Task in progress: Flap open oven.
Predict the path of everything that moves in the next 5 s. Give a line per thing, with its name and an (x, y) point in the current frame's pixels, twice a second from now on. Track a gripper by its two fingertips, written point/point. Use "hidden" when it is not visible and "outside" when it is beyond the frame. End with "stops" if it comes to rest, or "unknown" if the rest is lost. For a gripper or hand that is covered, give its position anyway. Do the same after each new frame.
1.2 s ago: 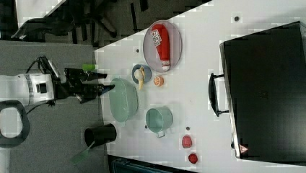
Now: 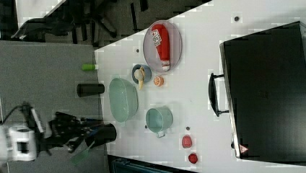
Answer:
oven door with black handle: (226, 92) (226, 92) (226, 92) (226, 92) (226, 92) (226, 92) (226, 92) (225, 93) (222, 93) (218, 93) (216, 93)
robot gripper: (102, 121)/(103, 127) (125, 117)/(127, 122) (147, 112)/(150, 116) (178, 106)/(182, 109) (207, 100)/(211, 102) (212, 99)/(218, 101) (217, 99)/(224, 99) (217, 98)/(226, 98) (213, 97)/(220, 97) (207, 96)/(212, 96) (203, 96)/(206, 95)

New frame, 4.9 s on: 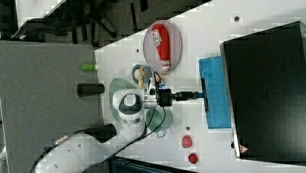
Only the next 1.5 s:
robot gripper: (203, 96)/(206, 95) (204, 96)/(207, 96) (189, 92)/(192, 93) (162, 83)/(164, 86)

